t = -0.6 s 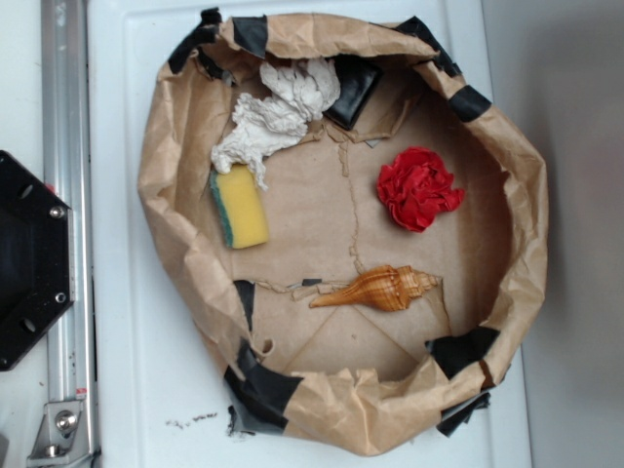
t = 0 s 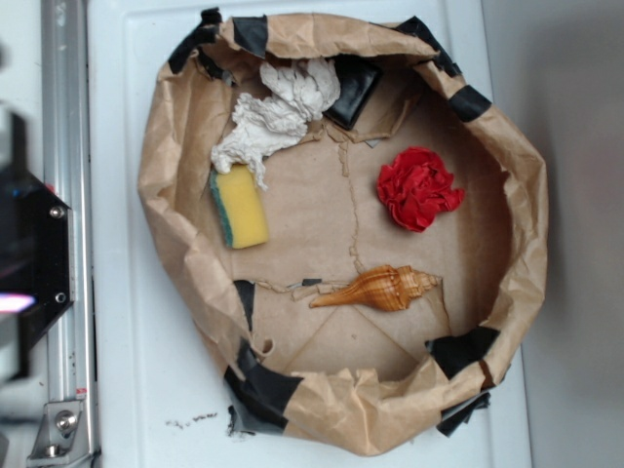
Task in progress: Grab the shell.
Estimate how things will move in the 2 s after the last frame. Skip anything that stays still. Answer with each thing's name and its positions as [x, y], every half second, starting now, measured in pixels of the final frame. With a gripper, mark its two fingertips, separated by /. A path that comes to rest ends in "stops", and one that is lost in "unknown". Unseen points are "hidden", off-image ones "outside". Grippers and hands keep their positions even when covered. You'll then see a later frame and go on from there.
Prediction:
black robot gripper: outside [230, 279]/[234, 146] [308, 314]/[317, 185] [344, 327]/[353, 201] [380, 341]/[390, 218]

